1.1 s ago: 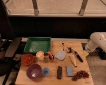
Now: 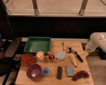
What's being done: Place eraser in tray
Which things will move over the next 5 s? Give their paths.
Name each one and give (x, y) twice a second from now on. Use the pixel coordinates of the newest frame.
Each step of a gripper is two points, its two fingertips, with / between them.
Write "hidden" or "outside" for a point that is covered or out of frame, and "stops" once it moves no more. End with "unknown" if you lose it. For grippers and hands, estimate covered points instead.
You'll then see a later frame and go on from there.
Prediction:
black rectangular eraser: (59, 73) (59, 73) (59, 73) (59, 73) (59, 73) (59, 73) (59, 73) (59, 73) (59, 73) (60, 72) (61, 68)
robot's right gripper: (82, 58)/(85, 50) (82, 58)/(85, 50) (82, 58)/(85, 50) (79, 58)/(82, 49) (72, 63)/(71, 52) (71, 71)/(64, 60) (71, 72)/(64, 60) (65, 73)/(57, 63) (63, 75)/(54, 66) (62, 78)/(54, 69) (60, 76)/(57, 71)

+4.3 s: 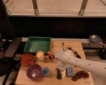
black rectangular eraser: (59, 73) (60, 70) (61, 67) (61, 59) (59, 46) (55, 45) (55, 47) (49, 46) (44, 44) (41, 43) (40, 44)
robot's right gripper: (62, 77)/(54, 68) (61, 77)/(55, 70) (60, 72)/(59, 70) (63, 60)/(62, 59) (59, 47)/(59, 46) (56, 45)/(55, 45) (55, 48)/(55, 47) (49, 46)/(49, 45) (44, 44)/(43, 43) (42, 46)/(39, 40) (43, 48)/(38, 40)

